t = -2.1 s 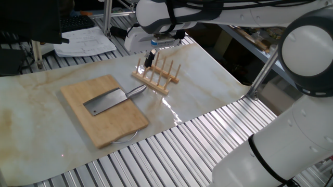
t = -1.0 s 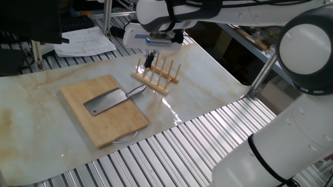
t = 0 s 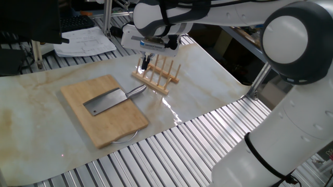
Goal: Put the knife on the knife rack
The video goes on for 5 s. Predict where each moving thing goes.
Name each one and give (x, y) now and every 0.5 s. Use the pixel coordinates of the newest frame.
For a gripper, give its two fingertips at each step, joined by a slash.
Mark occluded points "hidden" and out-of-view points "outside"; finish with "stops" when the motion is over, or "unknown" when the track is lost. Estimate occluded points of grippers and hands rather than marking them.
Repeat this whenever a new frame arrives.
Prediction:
gripper: (144, 69)/(144, 69) (143, 68)/(143, 68) (143, 68)/(143, 68) (143, 68)/(143, 68) (143, 68)/(143, 68) (143, 68)/(143, 68) (143, 69)/(143, 69) (141, 71)/(141, 71) (141, 71)/(141, 71) (141, 71)/(141, 71) (148, 78)/(131, 68)

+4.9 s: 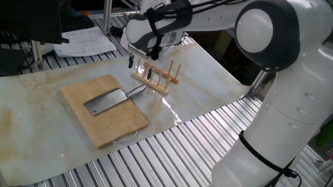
gripper: (143, 73)/(138, 70) (146, 81)/(130, 71) (143, 89)/(129, 78) (141, 92)/(129, 81) (139, 95)/(128, 82) (138, 96)/(128, 83) (138, 97)/(127, 85) stops

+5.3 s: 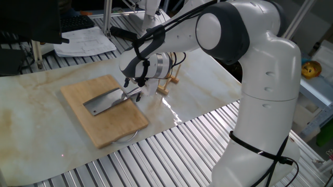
steel cleaver knife: (112, 99) (112, 99) (112, 99) (112, 99) (112, 98) (112, 98) (114, 97) (116, 96) (119, 96) (121, 95) (126, 88)
gripper: (137, 100)/(126, 88) (136, 101)/(125, 89) (135, 101)/(124, 89) (135, 101)/(124, 89) (135, 101)/(124, 89) (132, 97)/(129, 94) (135, 94)/(131, 91) (136, 92)/(132, 89) (139, 88)/(135, 86) (141, 86)/(137, 83) (142, 83)/(138, 81)

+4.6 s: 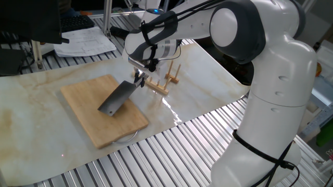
steel cleaver knife: (122, 95) (126, 88) (126, 88) (126, 88) (128, 85) (129, 83) (132, 80) (134, 78) (134, 76) (133, 76) (131, 74)
gripper: (141, 86)/(137, 83) (142, 82)/(138, 80) (143, 80)/(139, 78) (144, 75)/(139, 73) (144, 71)/(140, 70) (145, 69)/(141, 68) (147, 66)/(143, 65) (150, 63)/(145, 62) stops

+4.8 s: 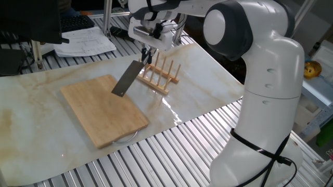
steel cleaver knife: (132, 74) (130, 73) (130, 72) (132, 70) (138, 68) (148, 64) (156, 61) (159, 60) stops
gripper: (148, 63)/(144, 61) (148, 63)/(144, 61) (147, 63)/(144, 60) (150, 61)/(146, 58) (155, 57)/(151, 55) (166, 52)/(162, 50) (171, 49)/(167, 47) (173, 48)/(169, 46) stops

